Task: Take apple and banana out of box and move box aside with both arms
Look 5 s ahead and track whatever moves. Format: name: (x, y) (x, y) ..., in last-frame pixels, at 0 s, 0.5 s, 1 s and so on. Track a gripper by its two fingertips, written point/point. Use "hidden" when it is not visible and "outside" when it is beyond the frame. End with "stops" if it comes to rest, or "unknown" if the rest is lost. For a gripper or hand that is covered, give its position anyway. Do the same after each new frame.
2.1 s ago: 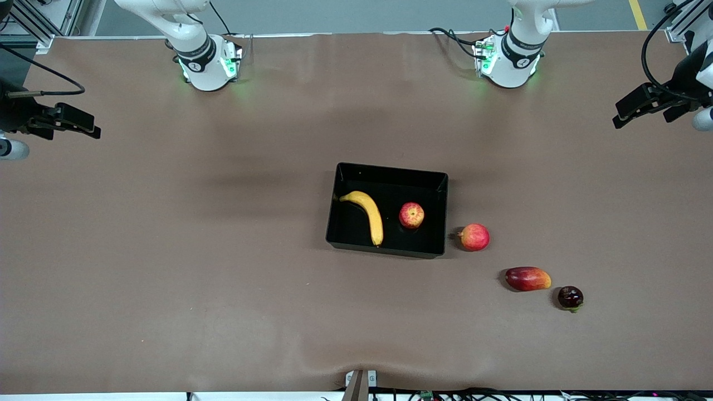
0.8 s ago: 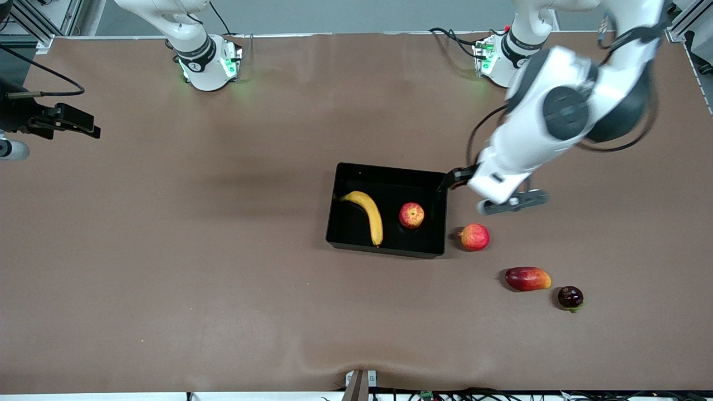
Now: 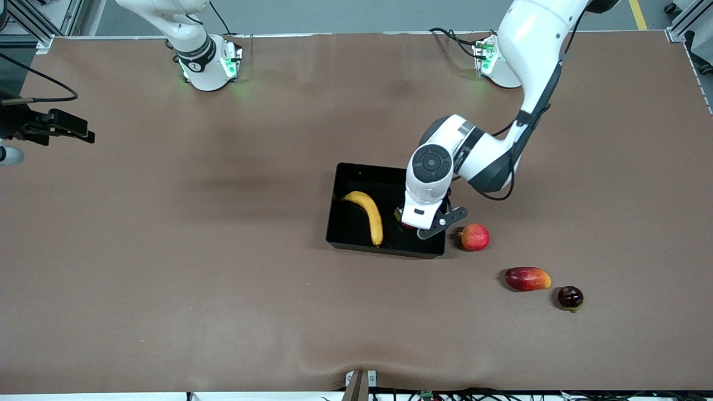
red apple: (412, 215) hidden hidden hidden (518, 210) (566, 228) (574, 240) stops
robot's left gripper: (407, 216)/(435, 201) (401, 222)/(426, 208) (402, 222)/(421, 211) (419, 221)/(442, 209) (513, 218)/(540, 208) (561, 235)/(586, 228) (567, 246)/(590, 240) (562, 249)/(592, 241) (542, 237)/(576, 230) (449, 219)/(483, 214) (371, 201)/(403, 197)
robot's right gripper: (50, 141)/(92, 139) (56, 143)/(98, 140) (58, 144)/(101, 140) (59, 144)/(101, 140) (62, 144)/(104, 141) (61, 144)/(104, 140) (61, 140)/(103, 137) (73, 149)/(113, 144) (88, 161)/(127, 155) stops

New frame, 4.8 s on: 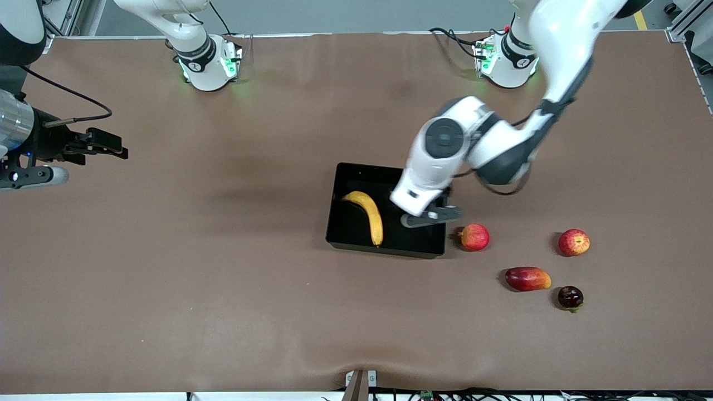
yellow banana: (368, 214) (368, 214) (368, 214) (358, 217) (359, 232) (424, 243) (498, 245) (538, 237) (535, 234) (525, 234) (525, 237)
robot's left gripper: (395, 205)/(428, 200) (359, 206)/(389, 203) (350, 210)/(378, 209) (354, 214)/(366, 214) (358, 228)/(371, 228) (403, 250)/(417, 247) (490, 242)/(504, 238) (549, 232)/(562, 230) (535, 232)/(546, 230) (518, 233)/(528, 229) (517, 236)/(526, 229)
robot's right gripper: (86, 160)/(125, 155) (86, 160)/(125, 155) (86, 160)/(125, 155) (86, 160)/(125, 155) (86, 160)/(126, 154) (111, 159)/(151, 151) (180, 175)/(218, 164) (256, 196)/(291, 186) (294, 210)/(327, 202) (311, 223)/(341, 216) (316, 227)/(342, 222)

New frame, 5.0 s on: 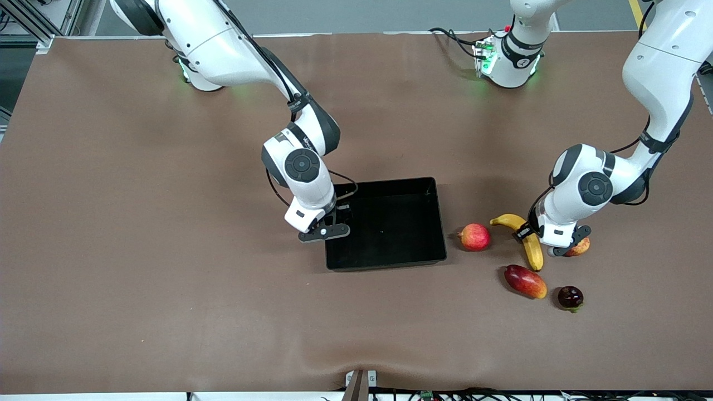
black box: (384, 224) (387, 224) (372, 225) (297, 227) (224, 230) (173, 232) (148, 232) stops
robot's left gripper: (517, 236)/(526, 229) (520, 237)/(535, 225) (539, 246)/(565, 227) (563, 251)/(594, 233) (595, 241)/(633, 229) (607, 216)/(653, 205) (636, 190)/(688, 185) (630, 160)/(683, 155) (639, 132)/(695, 129) (633, 131)/(687, 128) (621, 132)/(674, 128)
robot's right gripper: (316, 227)/(342, 222) (327, 228)/(331, 227) (313, 226)/(314, 225) (244, 221)/(246, 221) (160, 217)/(161, 217) (116, 226)/(117, 226) (93, 226)/(94, 226) (99, 232)/(100, 232) (84, 237)/(101, 237) (69, 237)/(101, 234) (98, 209)/(135, 211)

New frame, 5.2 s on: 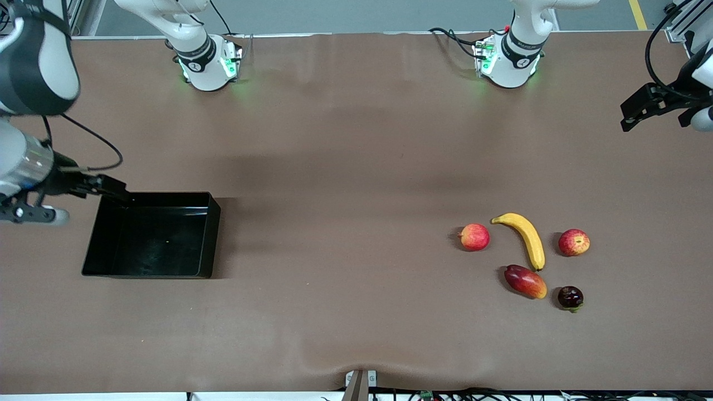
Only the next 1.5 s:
robot's right gripper: (86, 194)/(125, 196) (71, 146)/(113, 147) (43, 125)/(89, 126) (45, 126)/(91, 127)

